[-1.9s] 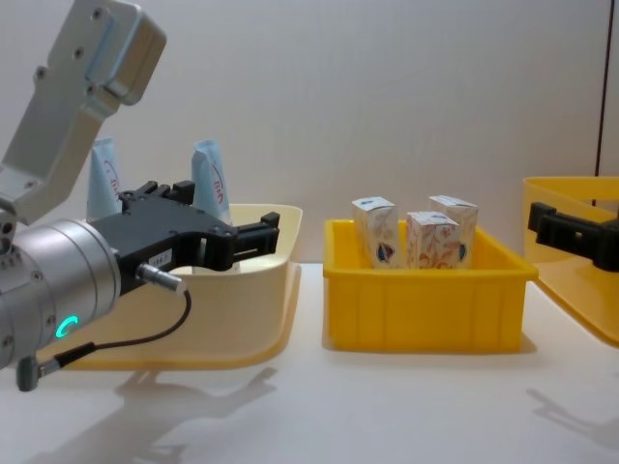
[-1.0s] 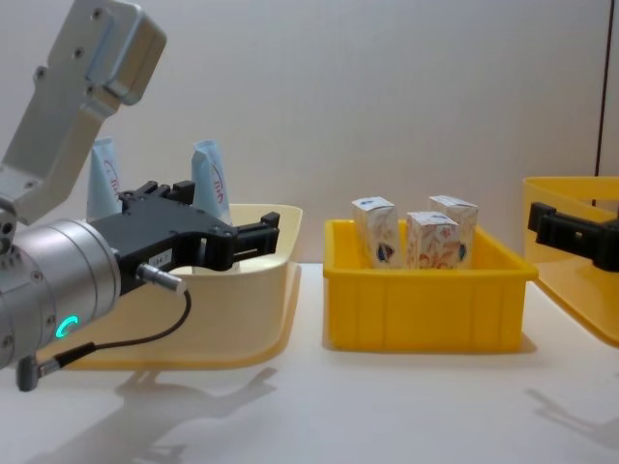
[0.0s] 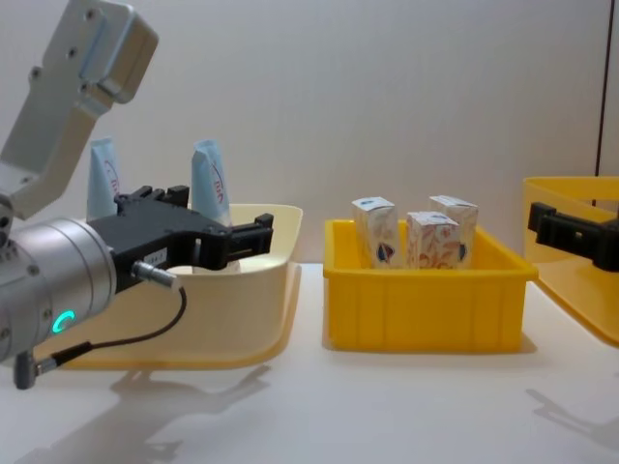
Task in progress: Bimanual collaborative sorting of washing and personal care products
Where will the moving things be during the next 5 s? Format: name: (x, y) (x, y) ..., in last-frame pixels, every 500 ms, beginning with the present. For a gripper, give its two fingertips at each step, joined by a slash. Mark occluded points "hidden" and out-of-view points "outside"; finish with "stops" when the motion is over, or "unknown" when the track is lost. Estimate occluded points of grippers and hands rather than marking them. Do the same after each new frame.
blue and white cleanser tube: (215, 233) (215, 233) (215, 233) (215, 233) (215, 233) (220, 232) (220, 212) (218, 186) (227, 113) (271, 63) (347, 49)
left gripper: (182, 195)/(267, 231) (179, 194)/(262, 223) (177, 193)/(258, 214) (176, 190)/(255, 205) (184, 188)/(251, 200) (206, 190)/(236, 198) (206, 171)/(226, 177) (200, 146)/(217, 151) (202, 70)/(220, 71) (240, 10)/(259, 10) (313, 0)/(336, 0)

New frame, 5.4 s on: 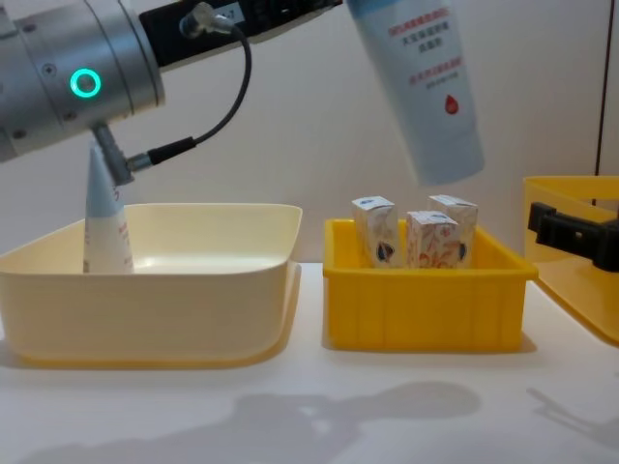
blue and white cleanser tube: (413, 43) (426, 39) (440, 35) (448, 32) (449, 32) (449, 32) (449, 32) (445, 33) (440, 35) (440, 38) (474, 52)
left gripper: (377, 0)/(402, 0) (389, 0)/(415, 0) (402, 0)/(427, 0) (409, 0)/(434, 0) (409, 0)/(434, 0) (409, 0)/(434, 0) (409, 0)/(434, 0) (409, 0)/(434, 0) (409, 0)/(434, 0) (377, 0)/(449, 0) (349, 0)/(462, 0)
right gripper: (535, 218)/(617, 209) (538, 225)/(617, 213) (541, 233)/(617, 216) (556, 217)/(617, 205) (586, 154)/(617, 159) (594, 89)/(617, 106) (527, 84)/(561, 100) (476, 84)/(510, 96) (433, 87)/(461, 93) (418, 90)/(444, 94) (454, 101)/(481, 103)

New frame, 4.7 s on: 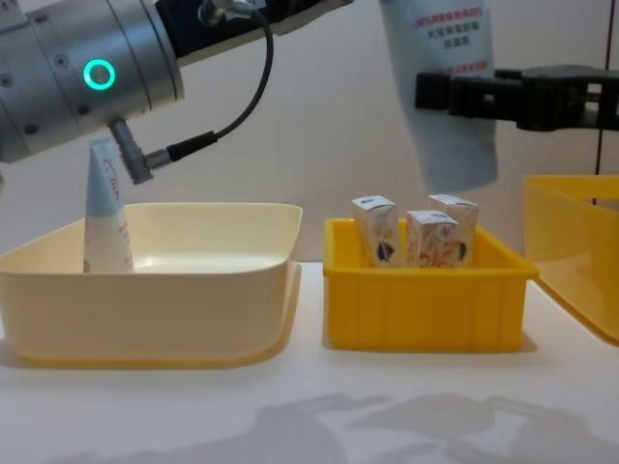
blue and white cleanser tube: (441, 40) (496, 60) (576, 76) hidden hidden hidden hidden hidden hidden hidden hidden
left gripper: (355, 0)/(459, 0) (345, 0)/(464, 0) (345, 0)/(464, 0) (345, 0)/(464, 0) (345, 0)/(464, 0) (345, 0)/(464, 0) (345, 0)/(464, 0) (345, 0)/(464, 0) (345, 0)/(464, 0) (340, 12)/(457, 11) (312, 71)/(418, 65)
right gripper: (420, 91)/(446, 95) (477, 108)/(505, 109) (556, 122)/(587, 122) outside outside outside outside outside outside (616, 110)/(617, 114) (601, 119)/(617, 121)

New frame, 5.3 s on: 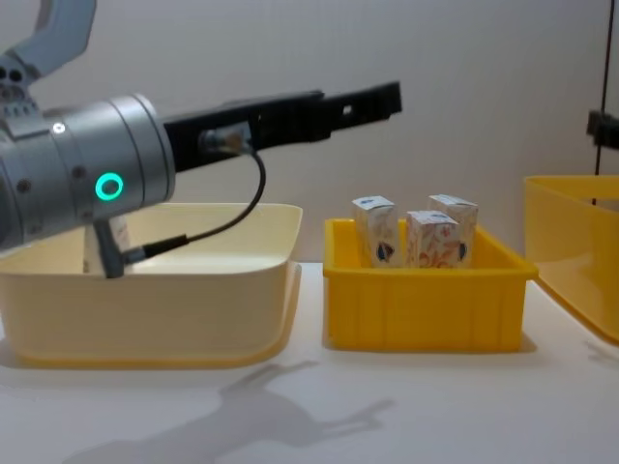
left gripper: (295, 106)/(396, 98) (257, 153)/(342, 171) (209, 183)/(292, 217) (190, 191)/(275, 229) stops
right gripper: (592, 124)/(617, 126) (559, 177)/(617, 173) (538, 212)/(617, 204) (532, 216)/(617, 207) (507, 206)/(592, 197) (475, 193)/(559, 185) (443, 200)/(522, 192) (419, 213)/(497, 205) (413, 224)/(491, 217) (414, 227)/(483, 221) (422, 228)/(468, 223)

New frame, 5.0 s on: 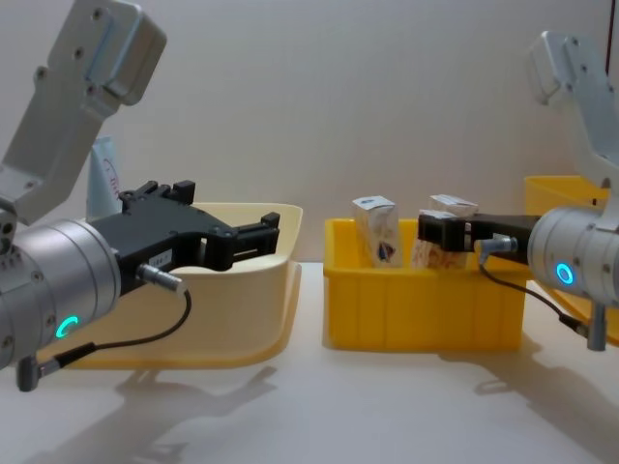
pink floral soap box: (437, 265) (439, 263) (448, 229) (486, 148) hidden hidden hidden hidden hidden hidden hidden
right gripper: (422, 228)/(468, 223) (428, 226)/(462, 222) (440, 190)/(469, 186) (482, 111)/(511, 107) outside outside outside outside outside outside outside

